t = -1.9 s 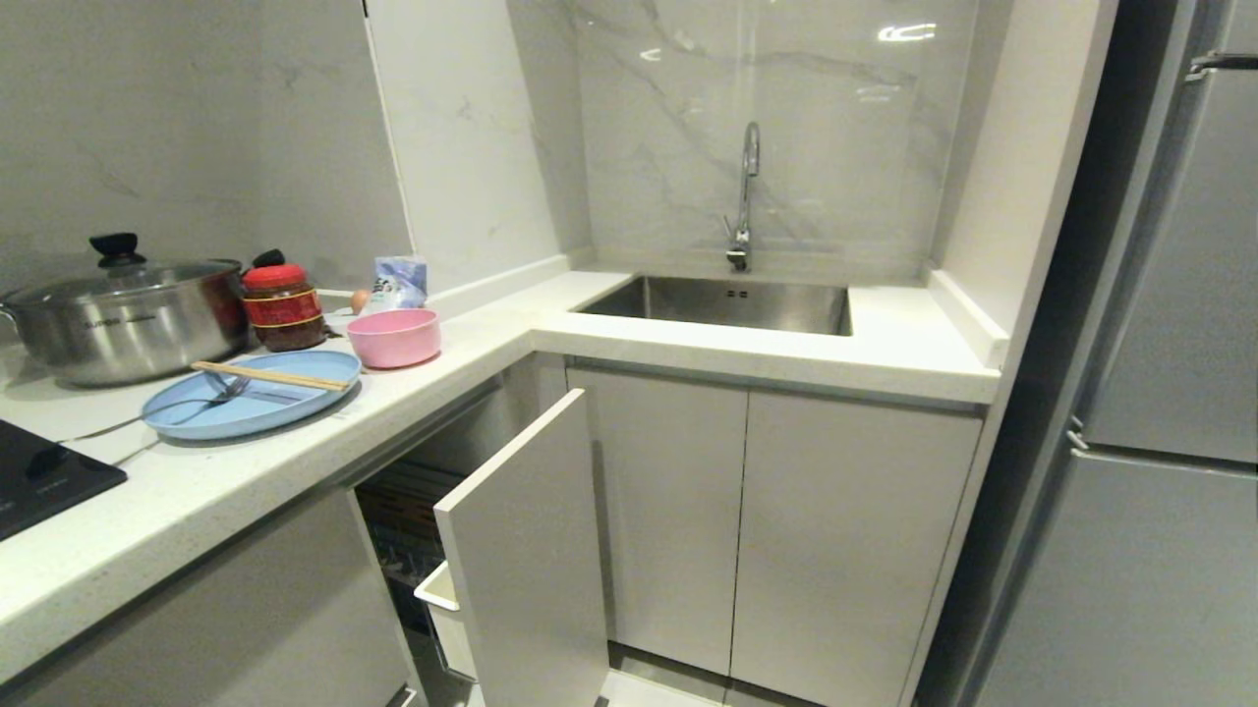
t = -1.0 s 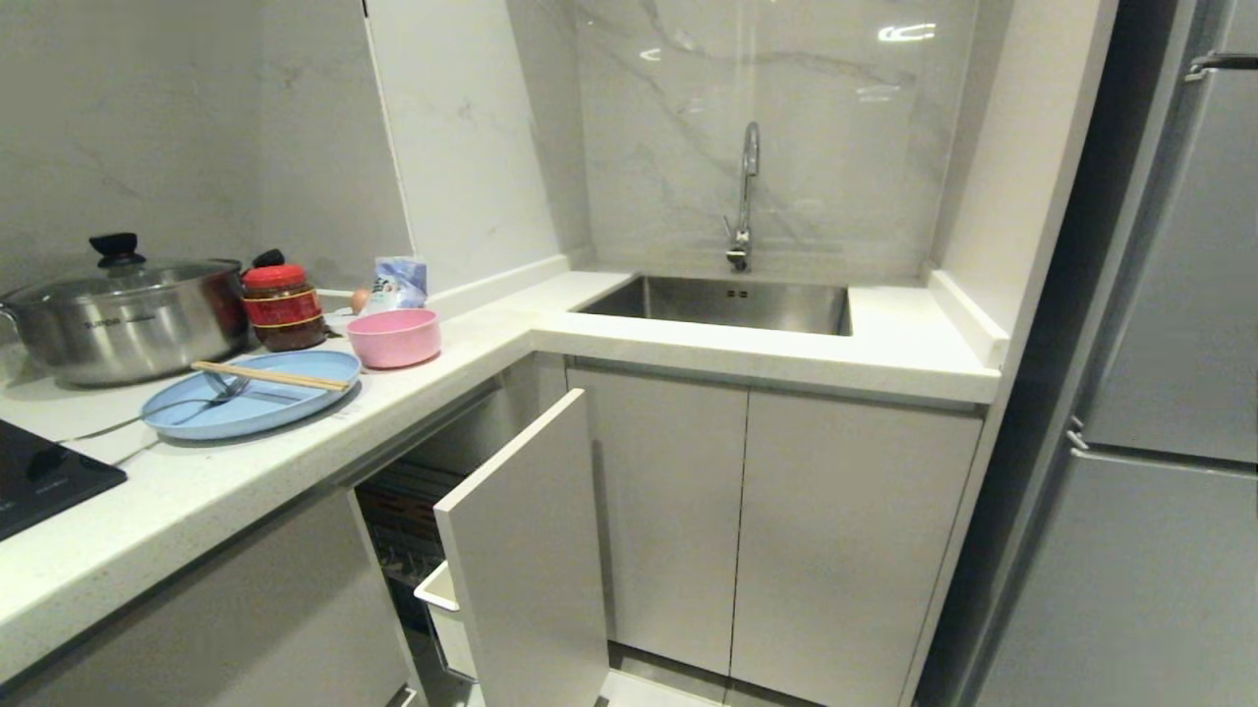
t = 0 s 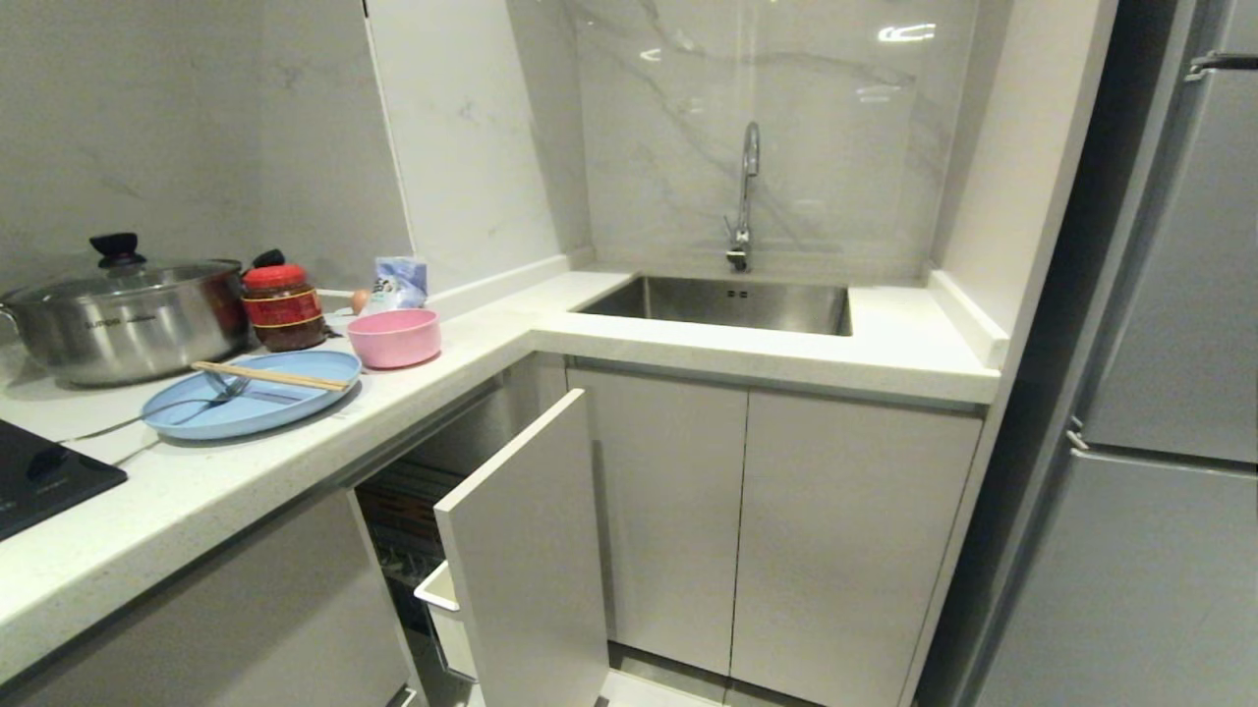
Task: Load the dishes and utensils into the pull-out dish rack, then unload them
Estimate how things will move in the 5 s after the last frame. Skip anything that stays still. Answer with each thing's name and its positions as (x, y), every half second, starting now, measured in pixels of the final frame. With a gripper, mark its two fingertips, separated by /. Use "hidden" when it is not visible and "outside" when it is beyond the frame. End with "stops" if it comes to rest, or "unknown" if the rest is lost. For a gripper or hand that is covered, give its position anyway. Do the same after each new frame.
pull-out dish rack: (499, 566) (499, 566) (499, 566) (499, 566) (499, 566) (499, 566) (511, 569) (528, 575) (548, 580) (570, 585) (583, 589)
left gripper: outside outside outside (419, 407)/(430, 403) (433, 428)/(445, 423) (461, 468)/(471, 462) (489, 489)/(499, 483) (519, 501)/(529, 495) (562, 523)/(571, 516) (616, 553)/(625, 544) (648, 575)/(658, 564)

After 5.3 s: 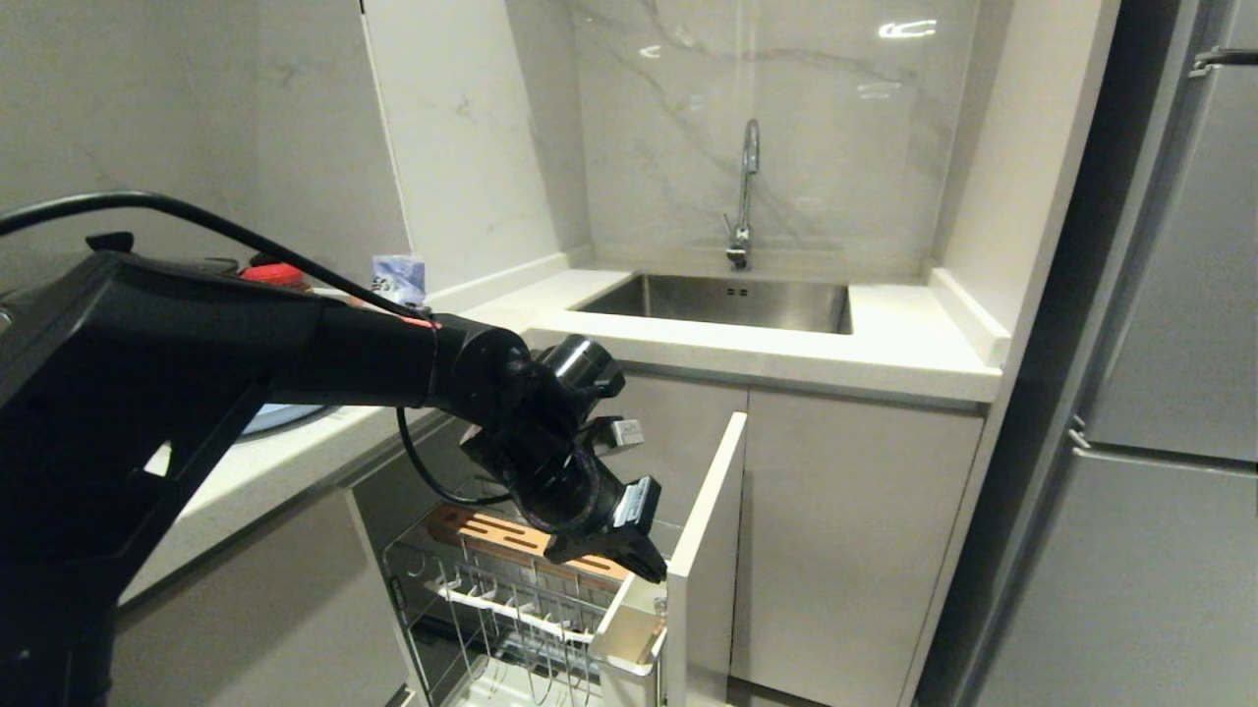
pull-out dish rack: (588, 591) (588, 591) (588, 591) (588, 591) (588, 591) (588, 591) (588, 591) (587, 590) (581, 584) (574, 571) (566, 559)
wooden chopsticks: hidden (267, 375) (267, 375) (267, 375) (267, 375) (267, 375) (267, 375) (264, 373) (228, 359) (165, 341) (105, 326)
metal fork: hidden (167, 409) (167, 409) (167, 409) (167, 409) (167, 409) (167, 409) (162, 408) (118, 398) (61, 383) (17, 369)
left gripper: (657, 583)/(666, 571) (575, 473)/(587, 461) (305, 310)/(314, 296) outside outside outside outside outside outside outside outside

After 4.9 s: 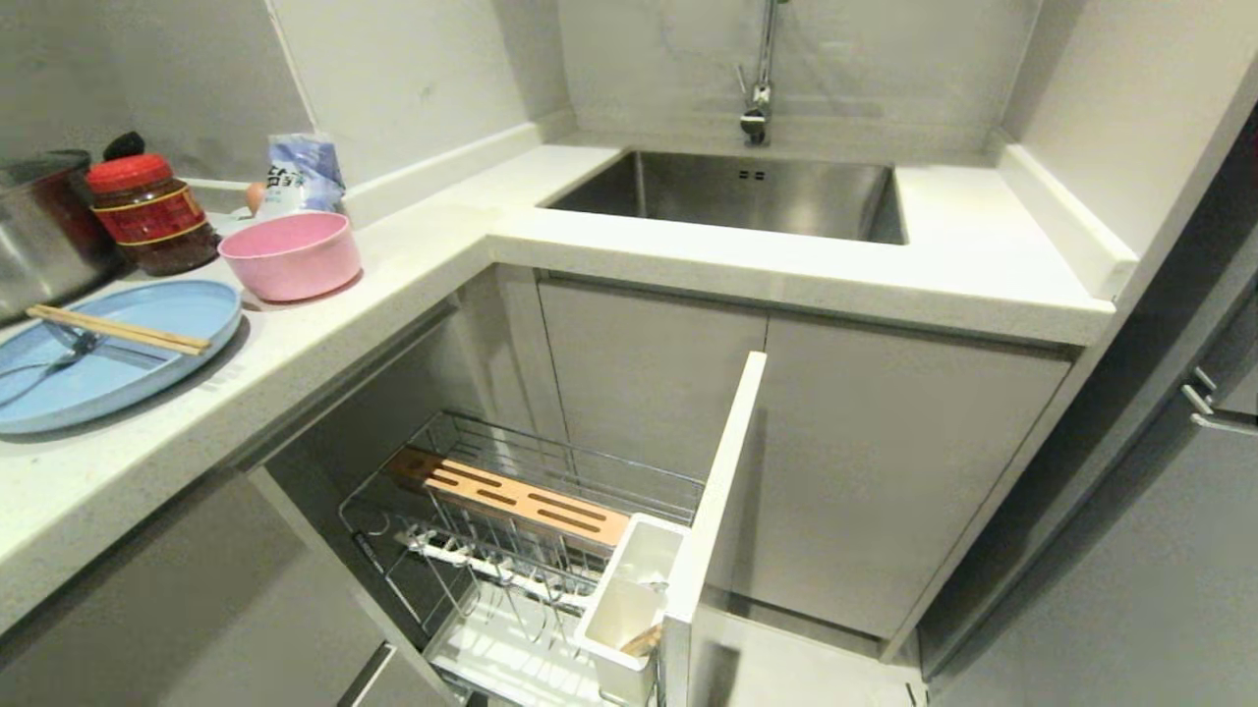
wooden chopsticks: (116, 328) (77, 322) (77, 322) (77, 322) (77, 322) (77, 322) (77, 322) (78, 323) (74, 322) (41, 293) (20, 174)
left gripper: outside outside outside outside outside (0, 332)/(55, 285) (27, 341)/(92, 294) (48, 363)/(133, 311) (64, 369)/(128, 331) (54, 325)/(77, 311) (53, 206)/(73, 185)

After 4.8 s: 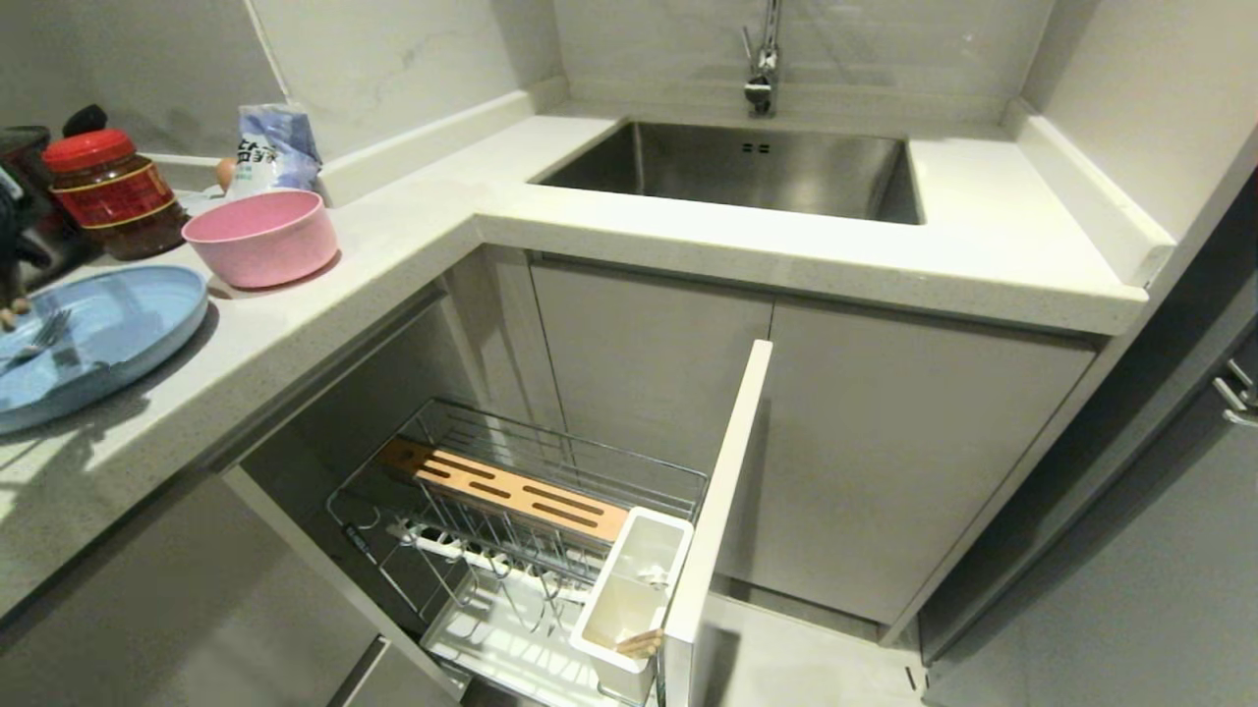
wooden chopsticks: (6, 261) (87, 136) (356, 387) (368, 582) (464, 626) (518, 631) (549, 632) (571, 632) (593, 632) (599, 636) (603, 636)
left gripper: (16, 287)/(43, 269) (144, 172)/(157, 147) (409, 403)/(433, 379) (401, 608)/(416, 594) (454, 652)/(468, 640) (504, 651)/(520, 640) (537, 646)/(553, 636) (556, 643)/(572, 634) (575, 641)/(591, 633) (558, 648)/(610, 629) (496, 590)/(560, 575)

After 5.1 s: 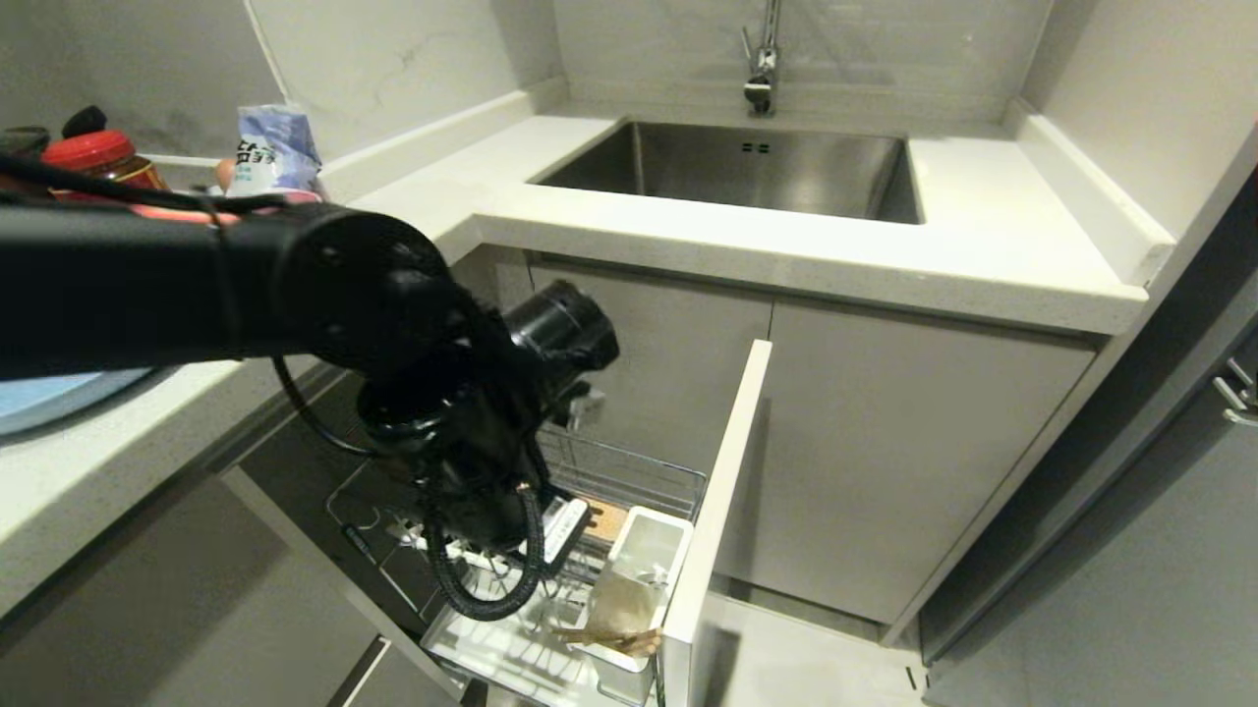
left gripper: (487, 581)/(552, 568) outside outside outside outside (45, 346)/(16, 320) (83, 355)/(38, 322) (126, 355)/(64, 321) (140, 358)/(61, 327) (121, 362)/(48, 341) (91, 362)/(44, 348)

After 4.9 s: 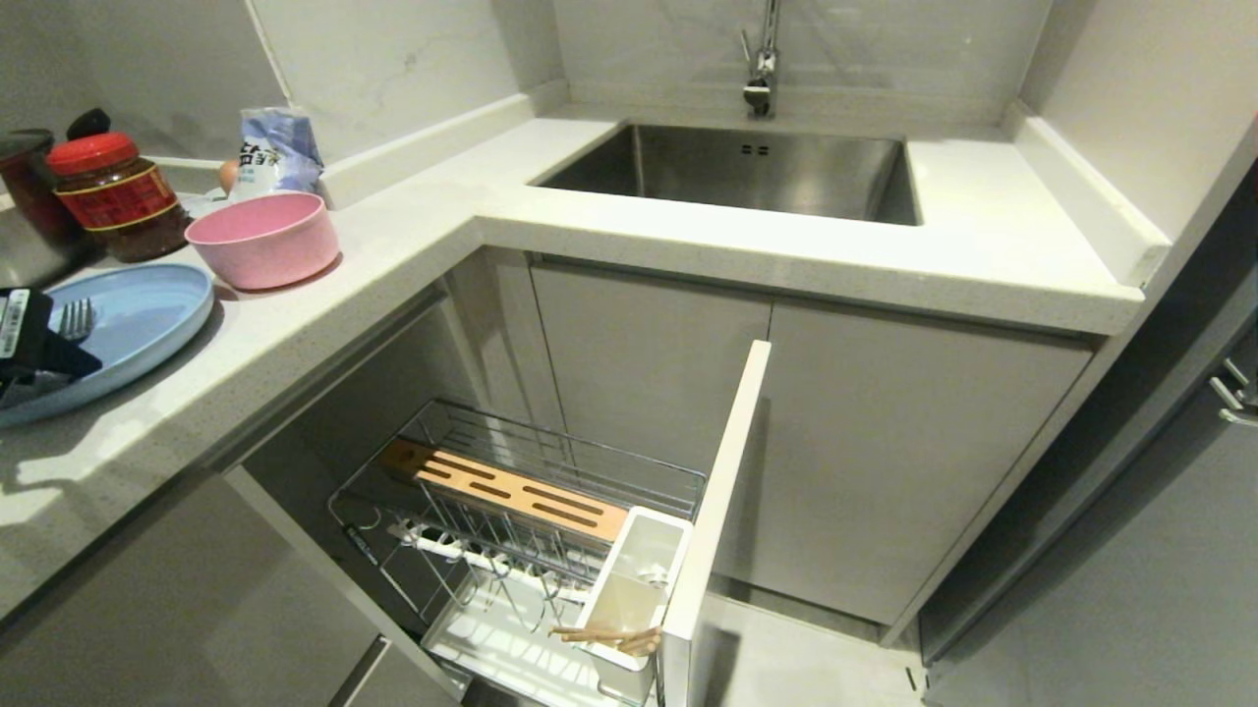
metal fork: (31, 365) (34, 331) (58, 229) (309, 291) (478, 463) (543, 557) (585, 579) (602, 588) (612, 589) (621, 583) (625, 586)
left gripper: (102, 365)/(47, 352) (59, 352)/(34, 338) (83, 252)/(72, 238) (344, 313)/(348, 293) (506, 469)/(520, 456) (554, 560)/(570, 554) (580, 592)/(596, 588) (596, 601)/(611, 599) (606, 603)/(621, 601) stops

